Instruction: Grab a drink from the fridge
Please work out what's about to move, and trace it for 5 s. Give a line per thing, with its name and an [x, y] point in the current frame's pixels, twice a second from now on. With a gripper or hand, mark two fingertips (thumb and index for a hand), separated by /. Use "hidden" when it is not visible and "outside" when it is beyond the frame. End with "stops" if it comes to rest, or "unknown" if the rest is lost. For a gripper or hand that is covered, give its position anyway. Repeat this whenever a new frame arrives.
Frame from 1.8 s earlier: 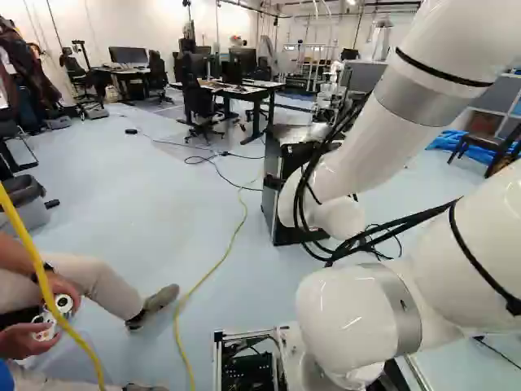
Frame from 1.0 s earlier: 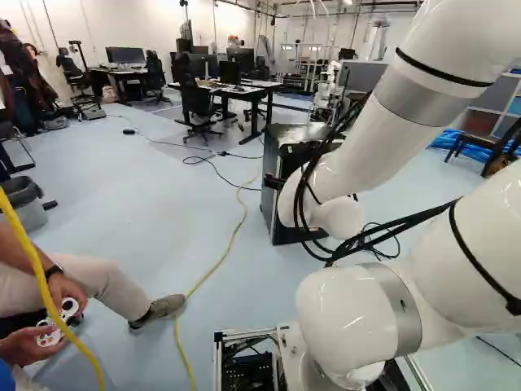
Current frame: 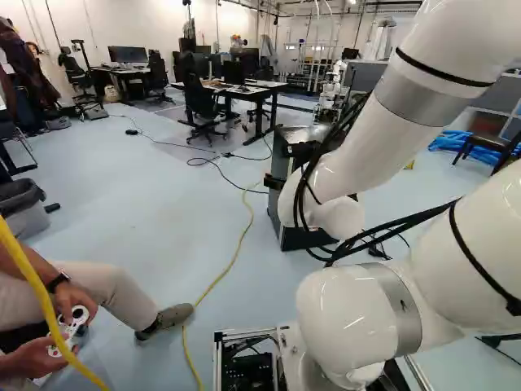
white game controller: [68, 332] [59, 349] [53, 361] [55, 356] [57, 352] stops
hand on the left: [64, 337]/[77, 350] [56, 356]/[70, 367] [50, 369]/[64, 379] [50, 362]/[66, 373] [50, 356]/[68, 367] stops
hand on the right: [68, 322]/[88, 322] [59, 339]/[82, 338] [52, 351]/[77, 349] [56, 345]/[80, 342] [59, 340]/[82, 336] [58, 339]/[82, 336] [58, 339]/[82, 336] [59, 338]/[82, 336] [58, 338]/[82, 336] [57, 339]/[82, 336] [55, 342]/[82, 336]
robot's right gripper: [269, 175]/[305, 174] [269, 175]/[305, 174] [269, 175]/[305, 174] [269, 175]/[305, 174] [273, 172]/[307, 174] [277, 169]/[310, 174] [284, 167]/[316, 175] [290, 167]/[322, 176] stops

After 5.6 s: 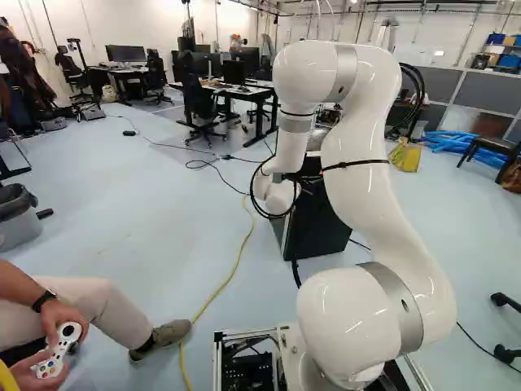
black mini fridge door: [326, 204] [327, 204] [328, 205] [330, 206] [335, 209] [341, 212] [347, 214] [354, 217] [363, 219] [374, 222] [384, 224]
robot's right gripper: [293, 165]/[320, 173] [296, 163]/[323, 171] [301, 162]/[328, 171] [309, 163]/[337, 172] [318, 166]/[348, 176] [329, 170]/[360, 182] [341, 175]/[374, 188] [353, 181]/[388, 196] [366, 188]/[403, 205] [380, 195]/[420, 214] [397, 201]/[439, 224]

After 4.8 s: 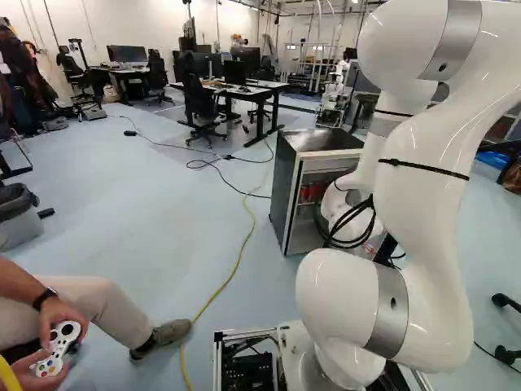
black mini fridge door: [380, 223] [389, 224] [396, 224] [401, 223] [405, 222] stops
robot's right gripper: [390, 199]/[431, 220] [408, 204]/[450, 228] [425, 206]/[467, 233] [436, 205]/[478, 232] [447, 203]/[487, 231] [455, 201]/[494, 229] [460, 199]/[498, 227] [445, 196]/[485, 221] [418, 191]/[460, 212] [391, 189]/[431, 204] [364, 185]/[401, 196]

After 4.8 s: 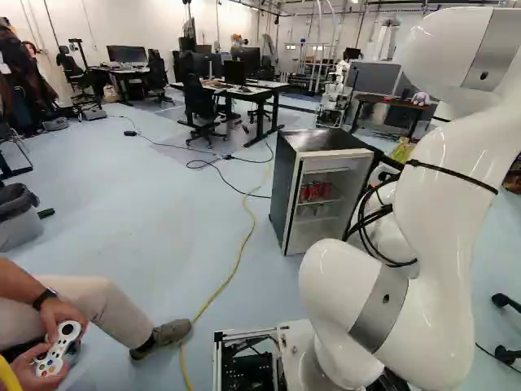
white game controller: [57, 349] [57, 349] [60, 348] [74, 345] [88, 341] [99, 338] [102, 336] [105, 333] stops
hand on the left: [50, 346]/[68, 363] [49, 346]/[68, 362] [54, 348]/[72, 362] [67, 345]/[86, 358] [80, 343]/[99, 355] [91, 340]/[111, 351] [95, 337]/[114, 349] [99, 334]/[117, 346] stops
hand on the right: [53, 340]/[82, 335] [52, 341]/[82, 335] [58, 340]/[85, 333] [72, 336]/[97, 327] [87, 333]/[109, 322] [99, 330]/[119, 317] [102, 327]/[122, 316] [105, 324]/[125, 315] stops
robot's right gripper: [373, 186]/[412, 199] [350, 186]/[384, 195] [337, 189]/[368, 195] [333, 192]/[362, 198] [328, 195]/[355, 200] [322, 200]/[348, 203] [318, 204]/[342, 207] [314, 206]/[338, 207] [312, 205]/[335, 206] [310, 202]/[332, 202] [308, 200]/[330, 199]

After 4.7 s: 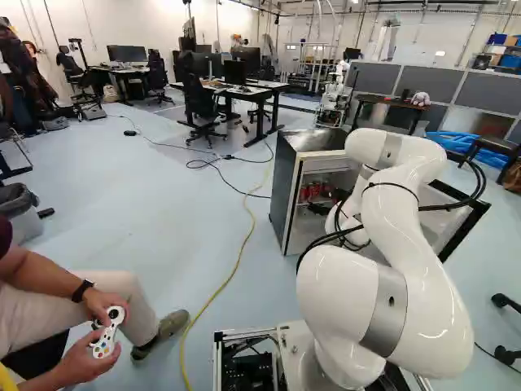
robot's right gripper: [309, 201]/[331, 201] [307, 199]/[329, 198] [306, 197]/[328, 195] [306, 196]/[327, 194] [307, 195]/[325, 194] [308, 195]/[323, 194] [309, 195]/[322, 194] stops

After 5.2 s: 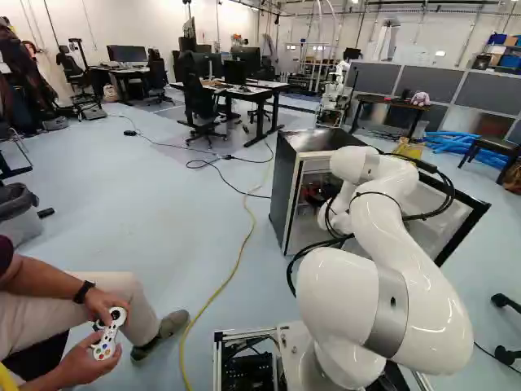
hand on the left: [102, 334]/[120, 345] [103, 335]/[120, 346] [104, 337]/[120, 346] [102, 344]/[120, 346] [104, 346]/[120, 347] [104, 343]/[120, 349] stops
hand on the right: [109, 323]/[129, 319] [109, 323]/[129, 319] [108, 322]/[129, 319] [108, 321]/[129, 319] [108, 323]/[129, 319] [103, 325]/[128, 319] [100, 327]/[128, 319] stops
robot's right gripper: [306, 194]/[318, 192] [306, 193]/[318, 191] [306, 192]/[318, 190] [305, 191]/[317, 189] [305, 191]/[316, 189] [307, 190]/[313, 189] [308, 192]/[314, 191] [310, 192]/[317, 191] [313, 190]/[321, 189] [318, 189]/[325, 189] [323, 189]/[331, 189]

